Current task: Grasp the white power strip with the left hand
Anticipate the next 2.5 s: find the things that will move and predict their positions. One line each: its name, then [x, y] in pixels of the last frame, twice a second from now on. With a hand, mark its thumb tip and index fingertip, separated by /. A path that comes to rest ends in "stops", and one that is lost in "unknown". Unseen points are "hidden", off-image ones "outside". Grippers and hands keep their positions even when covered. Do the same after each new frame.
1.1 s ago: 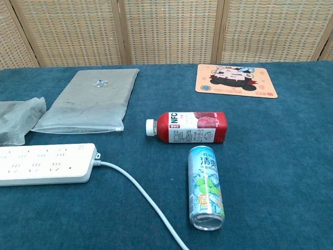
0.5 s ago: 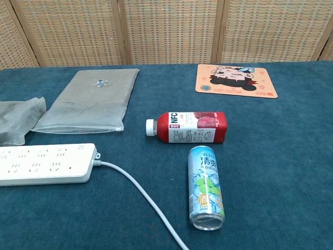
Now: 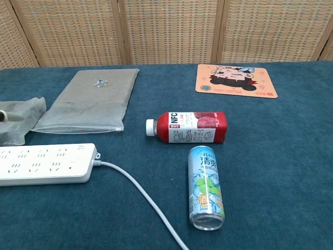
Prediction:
left robot hand: [0, 122]/[22, 119] [30, 151]/[61, 150] [41, 153]/[69, 152] [46, 158]/[74, 157] [44, 150]/[72, 149] outside

